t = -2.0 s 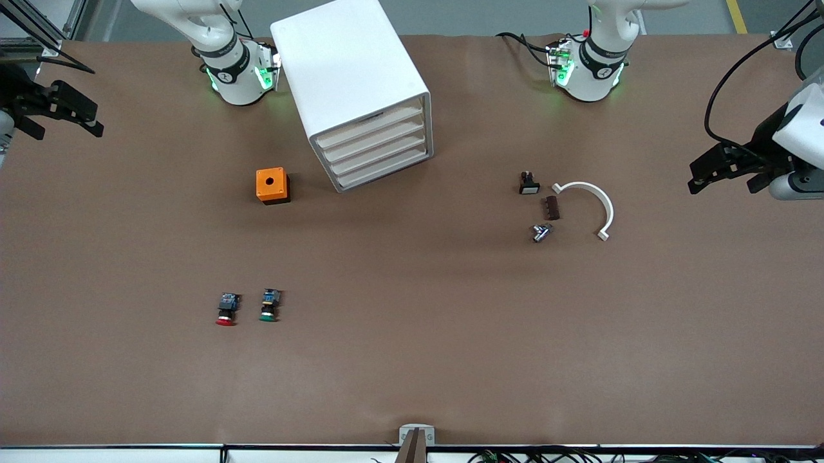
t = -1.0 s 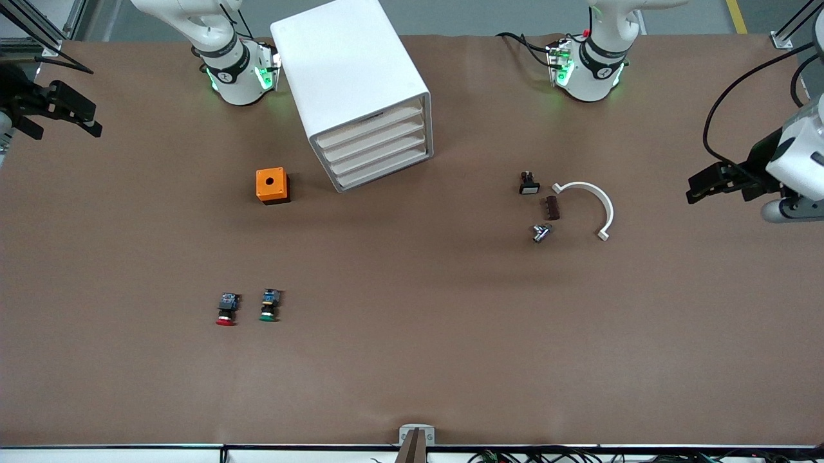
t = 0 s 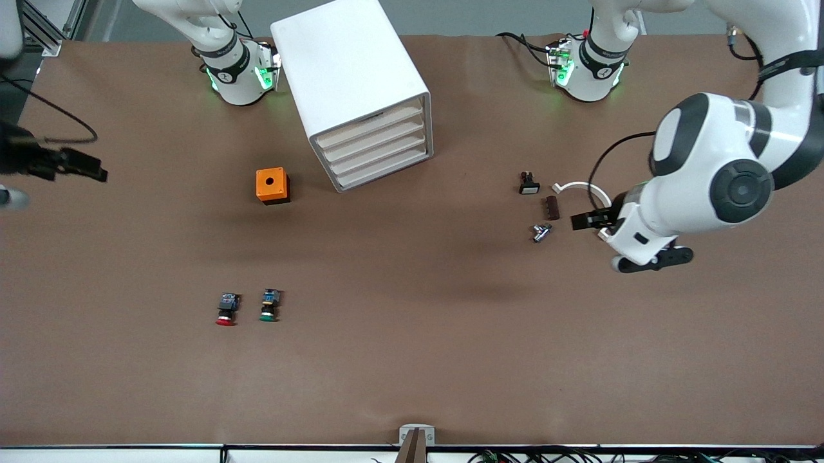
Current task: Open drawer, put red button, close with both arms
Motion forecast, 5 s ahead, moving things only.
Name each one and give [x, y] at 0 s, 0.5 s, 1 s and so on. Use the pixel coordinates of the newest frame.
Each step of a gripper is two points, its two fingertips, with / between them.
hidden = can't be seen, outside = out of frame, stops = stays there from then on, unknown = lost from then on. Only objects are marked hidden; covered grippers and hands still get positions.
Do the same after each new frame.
red push button: [228, 309] [228, 309] [228, 309] [228, 309] [228, 309] [228, 309] [223, 302] [224, 267] [272, 222] [317, 205] [362, 189]
white cabinet drawer: [353, 80] [353, 80] [353, 80] [353, 80] [353, 80] [353, 80] [353, 80] [356, 90] [367, 122] [373, 141] [379, 159]
robot's left gripper: [577, 223]/[619, 216] [480, 205]/[511, 178] [429, 190]/[443, 153] [416, 176]/[420, 146] [411, 156]/[410, 138] [403, 133]/[403, 121] [400, 123]/[400, 119] [402, 128]/[402, 126] [416, 154]/[415, 151] [424, 169]/[424, 165] [423, 193]/[430, 170]
robot's right gripper: [58, 177]/[105, 177] [99, 233]/[142, 235] [168, 272]/[205, 279] [198, 290]/[230, 297] [212, 298]/[243, 304] [223, 299]/[243, 303] [224, 295]/[238, 298] [222, 250]/[236, 260] [293, 194]/[304, 208] [356, 163]/[364, 178] [393, 162]/[400, 176]

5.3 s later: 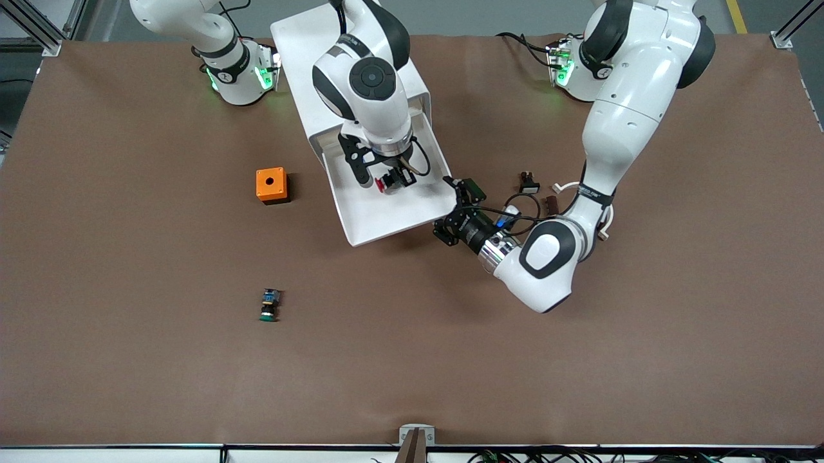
red push button: [391, 179] [388, 185] [388, 186] [388, 186] [388, 186] [388, 186] [388, 186] [388, 186] [390, 189] [393, 192] [395, 196]
robot's left gripper: [428, 208]/[444, 178] [439, 221]/[458, 188] [432, 225]/[448, 192] [423, 216]/[434, 185] [421, 211]/[426, 182] [423, 207]/[423, 182] [429, 207]/[425, 188] [433, 209]/[429, 192] [445, 221]/[439, 201] [447, 235]/[449, 209] [443, 242]/[460, 208]
robot's right gripper: [400, 166]/[407, 179] [398, 171]/[404, 185] [398, 171]/[405, 185] [398, 171]/[405, 185] [398, 171]/[405, 185] [398, 171]/[405, 185] [398, 171]/[405, 185] [398, 171]/[405, 185] [399, 171]/[405, 185] [400, 173]/[407, 187] [407, 186]/[413, 200]

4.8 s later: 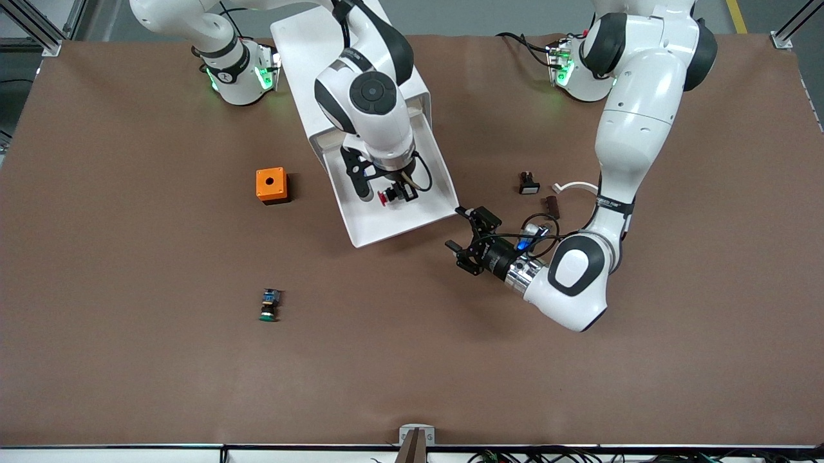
red push button: [394, 193] [396, 199] [399, 205] [400, 210] [400, 210] [400, 210] [397, 197] [393, 182] [386, 163] hidden hidden
white cabinet drawer: [386, 174] [386, 174] [386, 174] [386, 174] [386, 174] [386, 174] [383, 162] [378, 147] [372, 128] [364, 107] [356, 87]
robot's left gripper: [447, 240]/[456, 209] [451, 247]/[472, 214] [460, 266]/[486, 238] [459, 285]/[488, 262] [435, 272]/[468, 255] [412, 252]/[446, 236] [405, 240]/[438, 225] [396, 220]/[428, 204] [383, 200]/[413, 181] [372, 176]/[400, 157] [362, 165]/[390, 145]
robot's right gripper: [404, 180]/[410, 194] [408, 192]/[415, 206] [403, 193]/[414, 216] [335, 202]/[360, 233] [216, 213]/[254, 234] [100, 217]/[145, 225] [68, 217]/[114, 221] [67, 218]/[113, 223] [61, 201]/[109, 206] [49, 170]/[98, 175] [29, 147]/[80, 152]

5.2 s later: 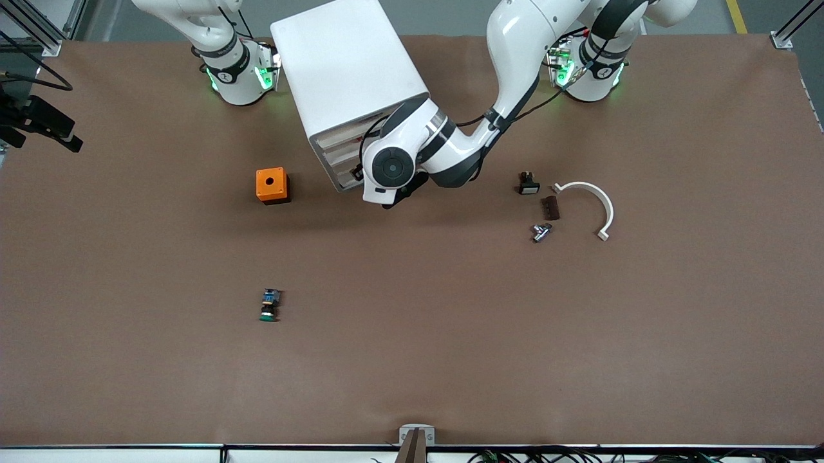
robot's left gripper: [362, 165]/[389, 144] [358, 164]/[385, 143] [358, 162]/[385, 140] [363, 175]/[390, 153] [415, 219]/[447, 195] [522, 222]/[563, 205] [616, 215]/[661, 207] [646, 195]/[694, 191] [649, 177]/[695, 175] [662, 178]/[710, 176] [684, 194]/[737, 193]
robot's right gripper: [26, 144]/[78, 148] [35, 146]/[86, 149] [53, 147]/[106, 147] [54, 147]/[107, 146] stops

